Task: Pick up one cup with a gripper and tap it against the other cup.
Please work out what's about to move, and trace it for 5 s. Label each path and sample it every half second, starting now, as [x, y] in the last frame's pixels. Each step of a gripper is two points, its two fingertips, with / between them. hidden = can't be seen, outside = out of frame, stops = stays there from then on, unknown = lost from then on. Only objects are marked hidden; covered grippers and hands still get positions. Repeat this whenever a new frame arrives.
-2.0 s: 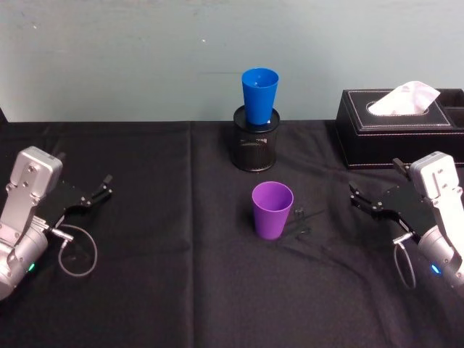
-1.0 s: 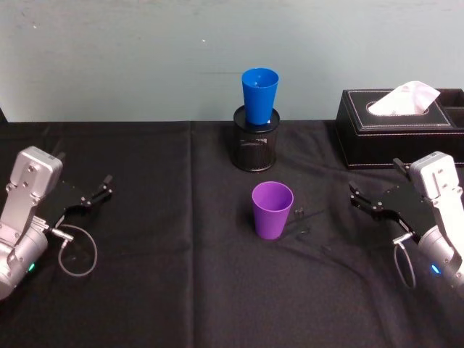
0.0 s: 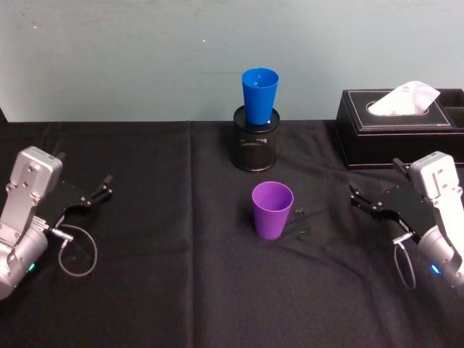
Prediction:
robot's right gripper: [354, 185]/[395, 163] [355, 170]/[398, 148] [350, 174]/[392, 152] [331, 204]/[369, 178] [316, 222]/[350, 195] [298, 234]/[331, 206] [284, 231]/[316, 203] [271, 221]/[302, 194] [260, 218]/[290, 191] [253, 211]/[283, 185] [251, 212]/[282, 185]

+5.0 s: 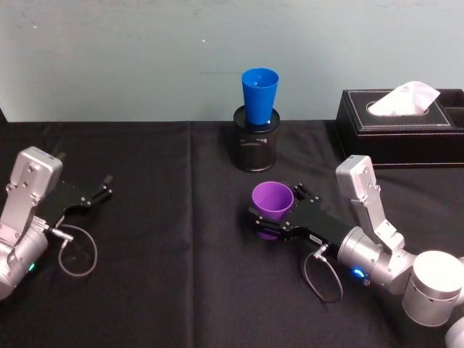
purple plastic cup: [272, 210] [272, 195] [272, 181] [272, 167] [270, 151] stops
robot's right gripper: [251, 212]/[282, 185] [254, 208]/[279, 187] [256, 198]/[279, 178] [253, 162]/[277, 141] [250, 147]/[275, 124] stops

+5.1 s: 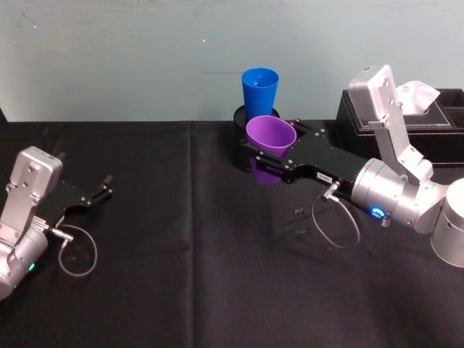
purple plastic cup: [270, 148] [267, 152] [262, 135] [260, 125] [259, 115] [258, 109] [258, 105] [258, 102] stops
robot's right gripper: [250, 147]/[275, 124] [248, 150]/[272, 129] [245, 130]/[269, 114] [243, 121]/[267, 105] [244, 109]/[267, 94] [242, 104]/[265, 89] [242, 95]/[265, 81] stops

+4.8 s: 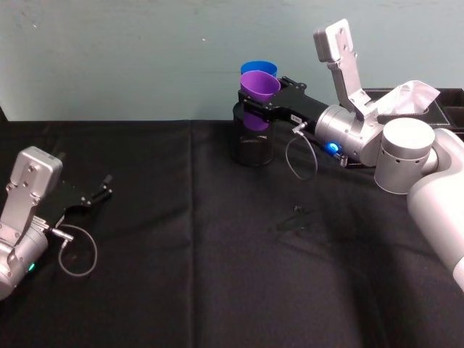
purple plastic cup: [258, 100] [258, 100] [258, 100] [258, 100] [258, 100] [258, 100] [258, 100] [258, 100] [257, 101] [256, 111] [262, 133]
robot's right gripper: [242, 95]/[265, 80] [242, 94]/[265, 80] [242, 95]/[265, 80] [242, 95]/[265, 80] [242, 95]/[265, 80] [242, 95]/[265, 80] [242, 95]/[265, 80] [242, 95]/[265, 80] [241, 95]/[265, 80] [237, 105]/[261, 90] [245, 128]/[268, 110]

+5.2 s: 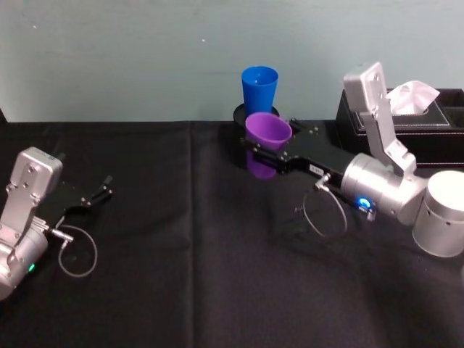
purple plastic cup: [266, 144] [272, 164] [276, 185] [277, 200] [277, 206] [276, 208] stops
robot's right gripper: [249, 141]/[272, 123] [253, 161]/[276, 141] [259, 186]/[282, 164] [260, 199]/[283, 180] [260, 203]/[283, 184] [260, 206]/[283, 188] [257, 208]/[285, 186] [255, 199]/[288, 173] [291, 158]/[333, 140] [312, 170]/[355, 157] [312, 171]/[355, 158]

